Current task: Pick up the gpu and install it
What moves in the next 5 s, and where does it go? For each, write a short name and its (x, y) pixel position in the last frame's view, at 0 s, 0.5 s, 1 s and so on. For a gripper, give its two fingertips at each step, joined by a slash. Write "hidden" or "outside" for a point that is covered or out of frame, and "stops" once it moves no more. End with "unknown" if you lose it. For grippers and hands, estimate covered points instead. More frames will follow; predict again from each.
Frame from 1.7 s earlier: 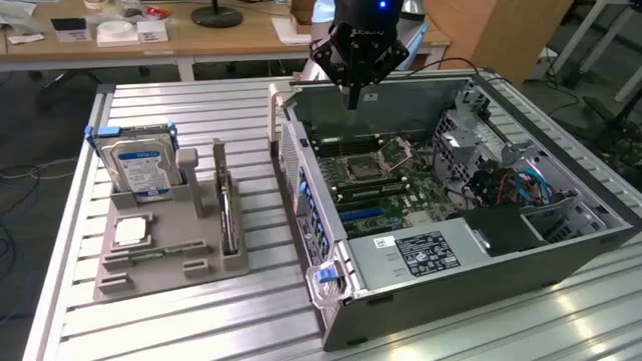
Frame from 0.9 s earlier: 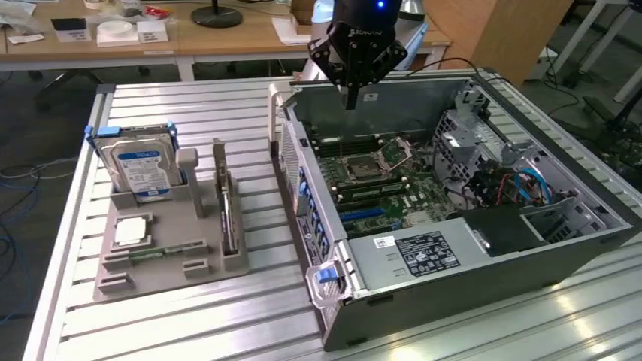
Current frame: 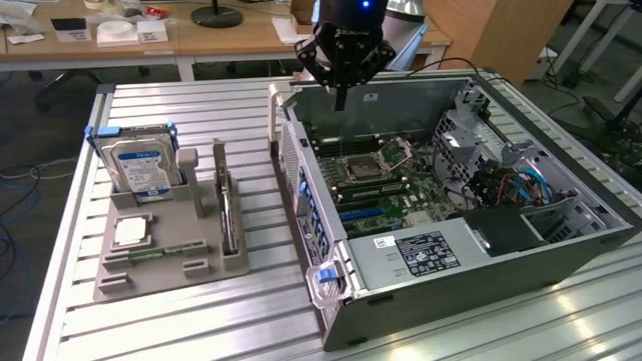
black two-finger gripper: (337, 109)/(342, 109) (330, 110)/(335, 110) (323, 111)/(328, 111) (317, 111)/(322, 111) (312, 112)/(317, 112) (306, 112)/(311, 112) (300, 113)/(305, 113) (294, 113)/(299, 113) (287, 114)/(293, 114) (280, 115)/(286, 115) (274, 115)/(280, 115)

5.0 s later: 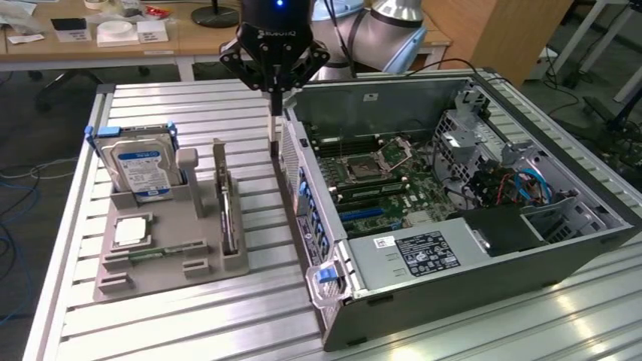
black two-finger gripper: (274, 115)/(280, 115) (267, 116)/(273, 116) (260, 117)/(266, 117) (253, 117)/(259, 117) (247, 118)/(253, 118) (240, 118)/(246, 118) (233, 119)/(239, 119) (226, 119)/(232, 119) (219, 120)/(225, 120) (211, 121)/(218, 121) (204, 121)/(211, 121)

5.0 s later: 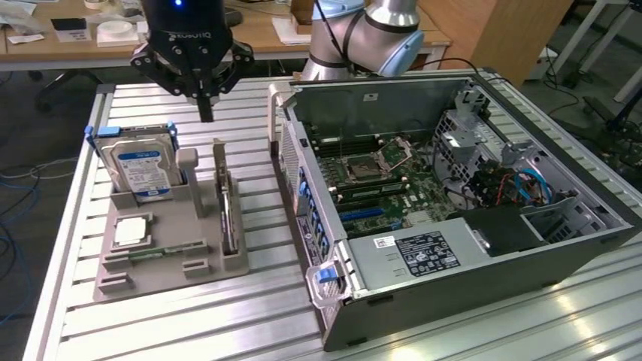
black two-finger gripper: (204, 121)/(211, 121) (204, 121)/(211, 121) (204, 121)/(211, 121) (204, 121)/(211, 121) (199, 122)/(215, 121) (193, 122)/(221, 120) (189, 125)/(224, 122) (186, 127)/(226, 124) (182, 129)/(229, 126) stops

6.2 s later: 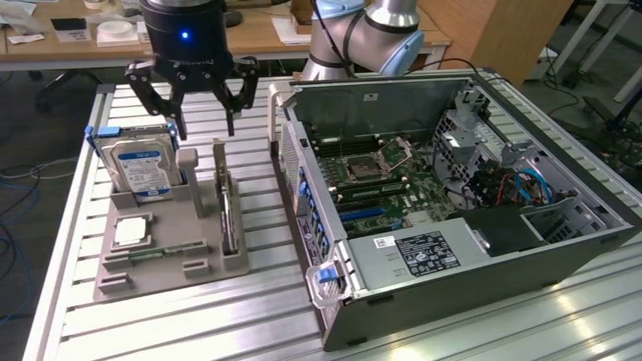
black two-finger gripper: (184, 138)/(231, 135) (184, 141)/(231, 137) (185, 144)/(232, 140) (186, 147)/(232, 142) (186, 150)/(232, 145) (186, 153)/(233, 148) (187, 155)/(234, 150) (189, 161)/(236, 155) (194, 166)/(240, 160) (196, 170)/(242, 164) (197, 176)/(242, 170)

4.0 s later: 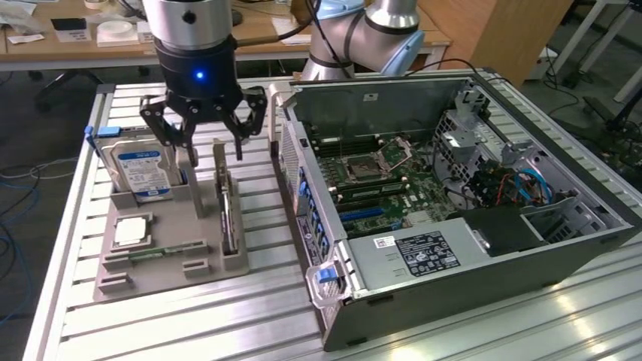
black two-finger gripper: (194, 166)/(240, 160) (196, 170)/(242, 164) (197, 176)/(242, 170) (199, 182)/(243, 175) (199, 187)/(243, 181) (200, 191)/(243, 185) (202, 195)/(244, 189) (202, 200)/(244, 194) (203, 204)/(245, 198) (204, 208)/(245, 201) (205, 211)/(245, 205)

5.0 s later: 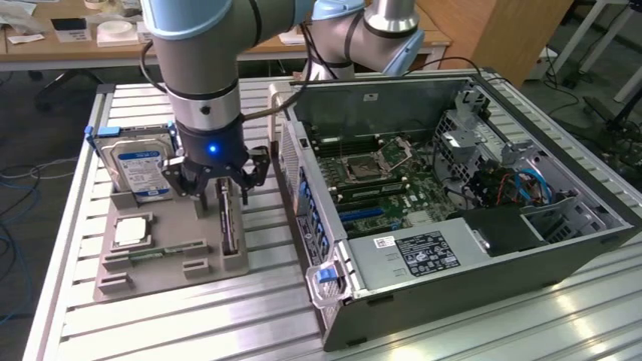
black two-finger gripper: (205, 211)/(245, 205) (205, 214)/(245, 208) (206, 217)/(245, 211) (206, 218)/(245, 212) (206, 220)/(245, 214) (207, 222)/(244, 217) (209, 222)/(243, 218) (211, 223)/(241, 219) (215, 223)/(237, 219) stops

